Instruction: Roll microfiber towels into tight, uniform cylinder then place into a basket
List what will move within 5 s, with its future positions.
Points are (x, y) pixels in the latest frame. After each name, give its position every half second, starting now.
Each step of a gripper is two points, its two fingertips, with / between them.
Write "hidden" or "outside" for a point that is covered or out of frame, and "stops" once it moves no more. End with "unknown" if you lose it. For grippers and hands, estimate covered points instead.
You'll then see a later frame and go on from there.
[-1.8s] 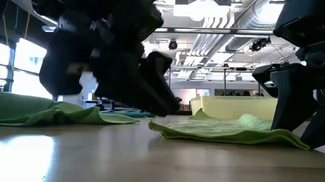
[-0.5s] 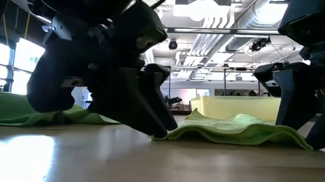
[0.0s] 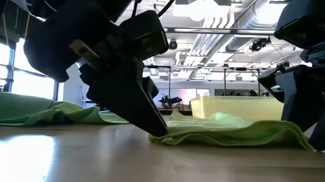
light green microfiber towel: (233, 131) (238, 132) (248, 131) (240, 126) (237, 123) (240, 126) (243, 129) (248, 130) (251, 128) (251, 128) (247, 129)
left gripper: (161, 134)/(165, 129) (161, 131)/(165, 128) (160, 114)/(164, 107) (171, 100)/(176, 95) (159, 93)/(174, 91) (175, 93)/(184, 89) (193, 114)/(196, 107) (196, 137)/(198, 130) (197, 136)/(199, 131) (197, 136)/(199, 131) (192, 135)/(195, 129)
right gripper: (314, 148)/(287, 133) (321, 147)/(309, 136) (324, 136)/(323, 129) (310, 120)/(307, 114) (298, 115)/(292, 108) (291, 125)/(289, 118) (289, 130)/(288, 123) (294, 115)/(289, 111) (300, 99)/(286, 99) (300, 104)/(276, 106) (300, 115)/(276, 113)

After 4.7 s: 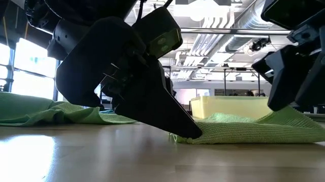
light green microfiber towel: (251, 128) (245, 130) (240, 131) (242, 129) (249, 126) (238, 124) (227, 123) (226, 122) (230, 122) (235, 123) (238, 123)
left gripper: (197, 136)/(199, 131) (190, 134)/(193, 128) (184, 131)/(188, 125) (188, 108)/(191, 102) (198, 72)/(202, 66) (189, 97)/(192, 92) (181, 123)/(183, 118) (187, 122)/(184, 116) (189, 121)/(185, 116) (187, 126)/(183, 121) (185, 129)/(182, 125)
right gripper: (301, 106)/(273, 108) (300, 120)/(277, 116) (299, 133)/(280, 124) (307, 133)/(294, 123) (321, 124)/(314, 116) (298, 121)/(293, 114) (275, 118)/(271, 112) (279, 119)/(275, 112) (284, 105)/(276, 102) (285, 82)/(269, 84) (285, 68)/(265, 75)

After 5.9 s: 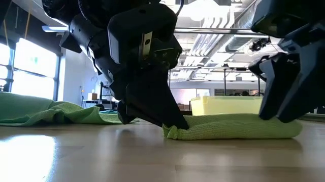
light green microfiber towel: (232, 126) (229, 126) (229, 121) (249, 122) (248, 122) (242, 123) (240, 125) (231, 124) (224, 124) (221, 124) (220, 124)
left gripper: (185, 129)/(182, 125) (186, 126)/(183, 122) (179, 107)/(178, 103) (180, 81)/(184, 77) (189, 95)/(197, 86) (196, 106)/(201, 97) (194, 127)/(196, 118) (195, 126)/(193, 121) (192, 124)/(186, 120) (185, 129)/(180, 125) (185, 129)/(180, 125)
right gripper: (283, 120)/(264, 117) (287, 136)/(272, 126) (279, 134)/(273, 124) (311, 135)/(304, 126) (304, 134)/(299, 124) (296, 133)/(289, 123) (289, 130)/(284, 120) (281, 125)/(276, 116) (283, 106)/(272, 102) (295, 60)/(268, 70) (297, 113)/(270, 110)

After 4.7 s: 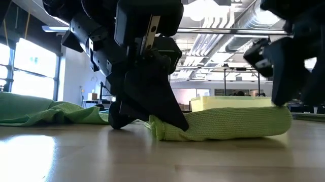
light green microfiber towel: (221, 124) (219, 124) (216, 125) (212, 126) (210, 121) (213, 119) (215, 118) (213, 120) (210, 125) (211, 126) (213, 125)
left gripper: (185, 129)/(180, 125) (185, 129)/(180, 125) (183, 128)/(178, 123) (180, 127)/(176, 122) (167, 101)/(167, 99) (167, 88)/(169, 85) (176, 106)/(178, 97) (183, 123)/(182, 112) (185, 130)/(178, 123) (184, 131)/(176, 125) (181, 131)/(174, 124)
right gripper: (308, 105)/(278, 104) (290, 119)/(265, 114) (276, 126)/(256, 119) (261, 134)/(247, 123) (253, 131)/(247, 121) (249, 117)/(245, 110) (247, 112)/(243, 106) (247, 111)/(243, 106) (252, 109)/(244, 105) (263, 108)/(249, 105) (275, 108)/(254, 104)

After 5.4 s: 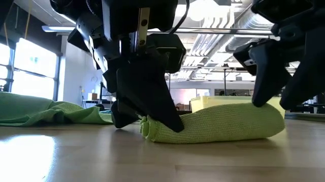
light green microfiber towel: (214, 125) (209, 128) (208, 126) (206, 122) (205, 122) (205, 123) (204, 123) (201, 123) (199, 123) stops
left gripper: (180, 130)/(173, 124) (182, 129)/(175, 124) (173, 124)/(167, 119) (148, 110)/(147, 108) (151, 115)/(153, 110) (153, 120)/(158, 112) (156, 126)/(164, 113) (152, 130)/(152, 121) (150, 133)/(143, 126) (154, 132)/(147, 125) (159, 130)/(153, 124)
right gripper: (285, 107)/(257, 104) (282, 135)/(252, 122) (268, 135)/(250, 122) (255, 131)/(249, 121) (252, 128)/(246, 118) (249, 125)/(243, 116) (246, 121)/(241, 113) (251, 97)/(247, 92) (263, 80)/(255, 77) (279, 93)/(257, 91) (264, 117)/(244, 111)

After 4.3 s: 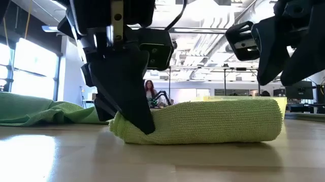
left gripper: (150, 132)/(144, 126) (158, 130)/(152, 124) (161, 130)/(154, 124) (163, 130)/(157, 123) (150, 114)/(146, 112) (139, 97)/(143, 95) (140, 87)/(149, 83) (149, 105)/(159, 97) (155, 130)/(159, 117) (151, 131)/(148, 123) (151, 130)/(144, 123)
right gripper: (286, 83)/(263, 83) (269, 108)/(249, 104) (256, 131)/(236, 120) (252, 133)/(237, 121) (248, 131)/(240, 120) (250, 129)/(244, 118) (253, 127)/(247, 117) (254, 127)/(247, 117) (252, 123)/(246, 114) (263, 95)/(249, 92) (287, 77)/(259, 80)

